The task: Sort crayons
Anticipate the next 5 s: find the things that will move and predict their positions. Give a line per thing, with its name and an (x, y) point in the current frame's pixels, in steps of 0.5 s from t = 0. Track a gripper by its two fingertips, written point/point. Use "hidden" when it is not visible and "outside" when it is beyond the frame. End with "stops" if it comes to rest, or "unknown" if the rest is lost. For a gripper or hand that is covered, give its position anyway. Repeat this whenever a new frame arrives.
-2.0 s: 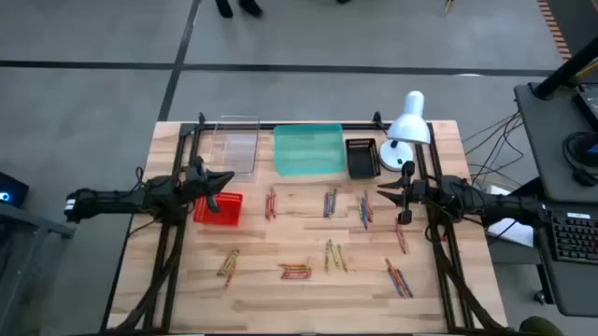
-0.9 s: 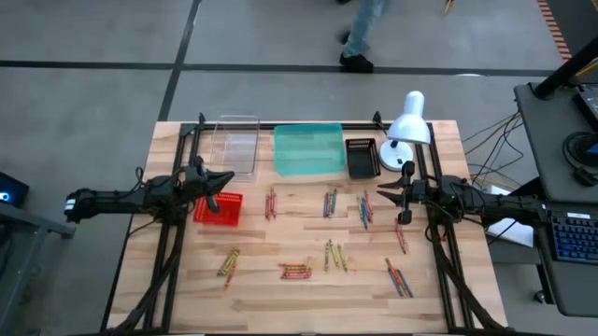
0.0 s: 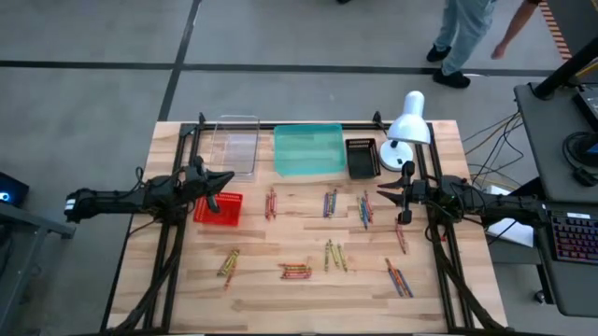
robot's left gripper: (234, 174)/(234, 174) (227, 164)/(227, 164) (228, 159)/(228, 159) (259, 174)/(259, 174) (277, 197)/(277, 197) (282, 210)/(282, 210) (289, 215)/(289, 215) (283, 208)/(283, 208) (277, 201)/(277, 201) (264, 194)/(264, 194) (263, 190)/(263, 190)
robot's right gripper: (374, 194)/(374, 190) (376, 189)/(376, 185) (375, 175)/(376, 172) (366, 188)/(368, 187) (376, 215)/(379, 214) (383, 214)/(385, 211) (380, 213)/(382, 211) (362, 215)/(364, 214) (368, 219)/(370, 217) (366, 224)/(368, 222) (363, 228)/(370, 223)

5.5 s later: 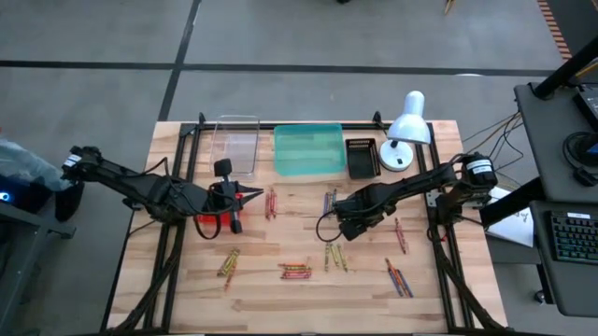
robot's right gripper: (361, 228)/(368, 224) (361, 226)/(367, 222) (361, 227)/(368, 223) (359, 226)/(366, 222) (360, 227)/(366, 223) (358, 225)/(362, 223) (358, 225)/(361, 223) (358, 224)/(360, 224) (358, 223)/(358, 223) (351, 213)/(351, 213) (346, 172)/(346, 172)

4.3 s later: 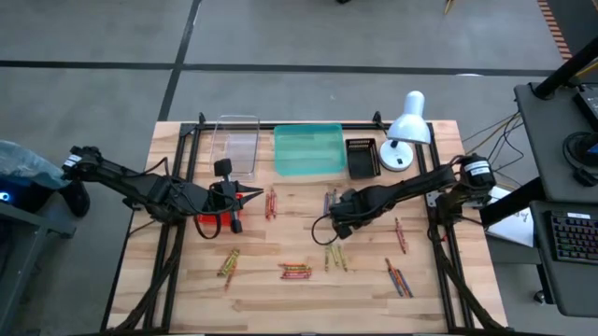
robot's right gripper: (355, 220)/(356, 220) (345, 189)/(345, 188) (356, 158)/(356, 158) (361, 156)/(361, 156) (358, 158)/(358, 158) (358, 162)/(359, 162) (357, 162)/(358, 162) (357, 162)/(358, 162) (357, 163)/(357, 162) (354, 164)/(357, 163) (347, 159)/(352, 157)

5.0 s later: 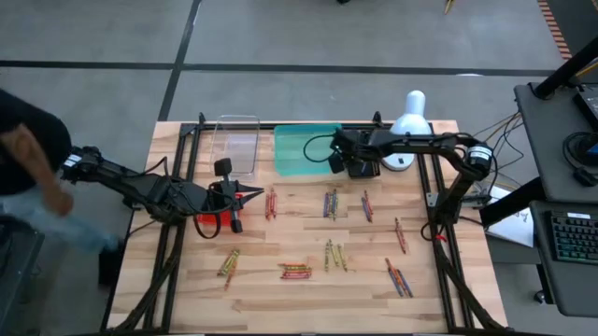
robot's left gripper: (264, 190)/(264, 190) (264, 190)/(264, 190) (271, 195)/(271, 195) (278, 210)/(278, 210) (266, 236)/(266, 236) (242, 269)/(242, 269) (229, 281)/(229, 281) (228, 275)/(232, 278) stops
robot's right gripper: (347, 159)/(352, 157) (336, 160)/(340, 157) (329, 211)/(330, 206) (334, 246)/(333, 241) (334, 241)/(333, 237) stops

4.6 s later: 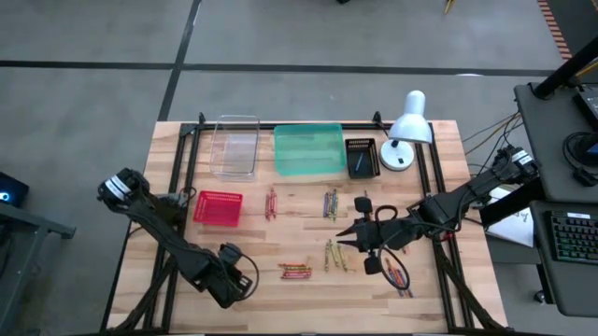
robot's left gripper: (232, 273)/(236, 276) (231, 272)/(236, 275) (230, 274)/(235, 277) (235, 278)/(235, 278) (234, 278)/(234, 278) (241, 253)/(241, 253) (249, 206)/(249, 206) (272, 159)/(272, 159) (302, 135)/(302, 135) (302, 141)/(302, 141) (299, 147)/(299, 147)

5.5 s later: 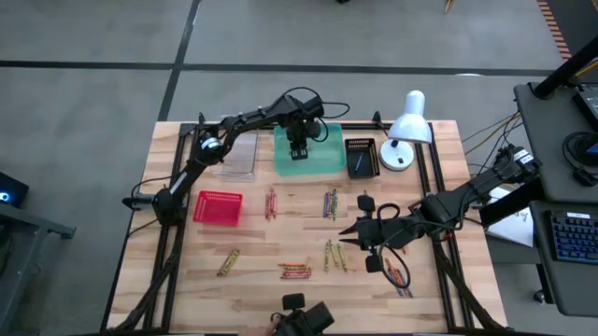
robot's left gripper: (298, 144)/(299, 147) (305, 146)/(305, 148) (308, 152)/(308, 154) (296, 176)/(296, 179) (277, 185)/(278, 187) (271, 193)/(271, 196) stops
robot's right gripper: (340, 239)/(340, 235) (339, 234)/(339, 230) (339, 234)/(340, 230) (340, 235)/(340, 232) (336, 227)/(337, 225) (336, 239)/(338, 237) (358, 250)/(361, 249) (354, 258)/(357, 256) (346, 259)/(349, 256) (340, 256)/(346, 251) (339, 254)/(346, 248)

